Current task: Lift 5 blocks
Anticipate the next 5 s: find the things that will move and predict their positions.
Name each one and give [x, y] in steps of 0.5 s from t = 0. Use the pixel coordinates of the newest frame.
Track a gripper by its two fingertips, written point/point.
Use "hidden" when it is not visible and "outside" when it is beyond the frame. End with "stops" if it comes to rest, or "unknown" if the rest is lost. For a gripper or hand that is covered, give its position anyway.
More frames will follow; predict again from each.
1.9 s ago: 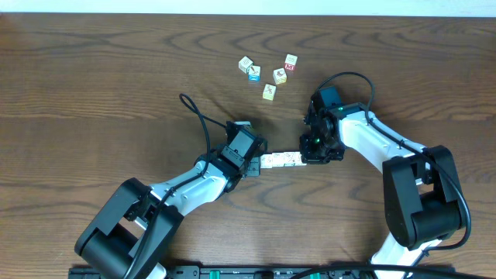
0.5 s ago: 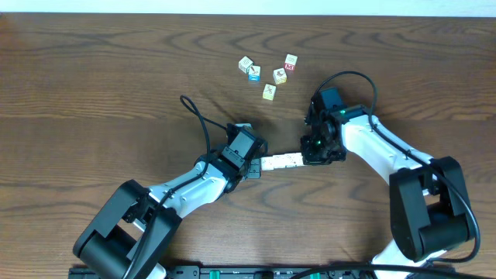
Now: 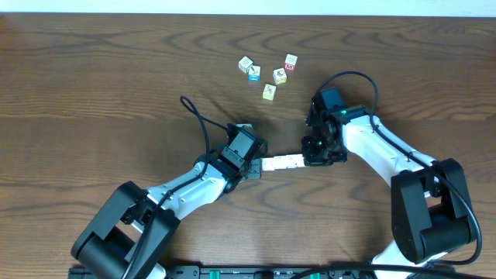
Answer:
white letter block with red side: [257, 164] [257, 164] [256, 163] [256, 162] [255, 162] [255, 161] [255, 159] [255, 155] [256, 152] [255, 150] [255, 148]
white letter block: [268, 164] [268, 164] [268, 163] [267, 162] [267, 162] [267, 161] [267, 159] [268, 155] [269, 152] [268, 150] [268, 147]
white letter block: [280, 162] [280, 162] [279, 162] [279, 160] [279, 160] [278, 160] [279, 158] [280, 154] [281, 150] [281, 149] [281, 146]
white letter block with green side: [291, 161] [291, 161] [291, 161] [291, 159] [291, 158] [291, 158] [291, 156] [293, 153] [294, 150] stops
white letter block: [303, 160] [303, 160] [303, 160] [302, 159] [302, 158] [302, 157] [303, 156] [305, 153] [306, 150] [306, 148] [307, 145]
robot's left gripper: [253, 162]/[254, 162] [253, 161]/[254, 161] [253, 160]/[254, 160] [253, 159]/[254, 159] [252, 158]/[253, 158] [252, 158]/[253, 158] [253, 154]/[254, 154] [253, 151]/[254, 151] [253, 146]/[254, 146] [252, 145]/[253, 145] [252, 141]/[253, 141]
robot's right gripper: [309, 162]/[309, 162] [309, 162]/[309, 162] [308, 161]/[308, 161] [307, 159]/[307, 159] [307, 159]/[307, 159] [306, 159]/[306, 159] [308, 155]/[308, 155] [308, 153]/[308, 153] [309, 150]/[309, 150] stops

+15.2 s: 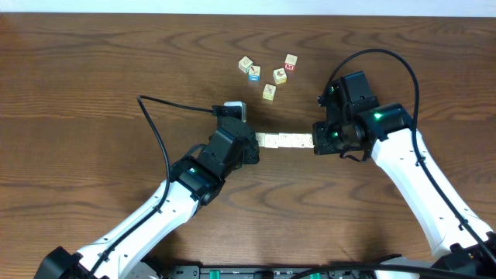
white letter block with red side: [257, 140] [258, 142] [259, 143] [259, 144] [258, 146] [258, 147] [258, 149] [258, 150] [258, 151] stops
white letter block: [271, 141] [272, 143] [273, 143] [272, 144] [272, 146] [271, 147] [271, 148] [271, 149] [271, 150] stops
white letter block: [285, 140] [286, 141] [286, 142] [286, 143] [285, 144] [284, 145] [284, 146] [284, 147] [283, 148] stops
white letter block with green side: [299, 140] [300, 141] [300, 142] [299, 142] [298, 143] [297, 144] [297, 145] [296, 146] [296, 147] stops
robot's left gripper: [255, 132]/[256, 132] [255, 135]/[256, 135] [256, 136]/[257, 136] [255, 136]/[256, 136] [255, 137]/[257, 137] [255, 142]/[256, 142] [255, 144]/[256, 144] [255, 145]/[256, 145] [255, 145]/[256, 145] [255, 147]/[256, 147] [255, 150]/[256, 150]

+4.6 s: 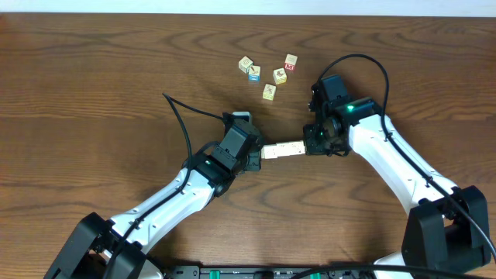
white letter block with green side: [295, 148] [295, 151] [294, 153] [292, 155] stops
white letter block: [308, 146] [307, 149] [305, 152] [304, 153] [303, 155] stops
robot's left gripper: [255, 147]/[256, 147] [256, 149]/[257, 149] [254, 154]/[255, 154] [254, 155]/[255, 155] [254, 154]/[255, 154] [253, 154]/[254, 154] [253, 155]/[254, 155] [252, 154]/[253, 155] [243, 143]/[244, 143] [246, 148]/[247, 148] [242, 150]/[252, 151]
robot's right gripper: [312, 147]/[312, 147] [311, 148]/[311, 148] [308, 153]/[308, 153] [308, 154]/[308, 154] [307, 155]/[307, 155] [307, 157]/[307, 157] [307, 156]/[307, 156] [310, 157]/[310, 157] [303, 149]/[303, 149] [307, 157]/[307, 157] [313, 157]/[321, 156]

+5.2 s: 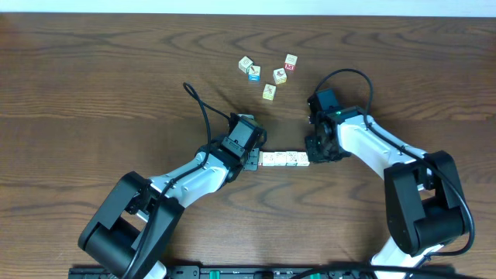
robot's left gripper: [242, 150]/[251, 151] [228, 136]/[246, 138] [221, 106]/[252, 110] [223, 91]/[256, 103] [222, 90]/[254, 104] [221, 96]/[253, 111] [166, 59]/[208, 68] [128, 101]/[173, 108] [116, 136]/[161, 139] [120, 147]/[160, 147] [135, 157]/[170, 158]
robot's right gripper: [318, 156]/[325, 155] [313, 136]/[328, 135] [305, 103]/[340, 102] [313, 91]/[348, 92] [315, 102]/[350, 102] [315, 102]/[350, 102] [314, 102]/[349, 102] [313, 103]/[348, 102] stops

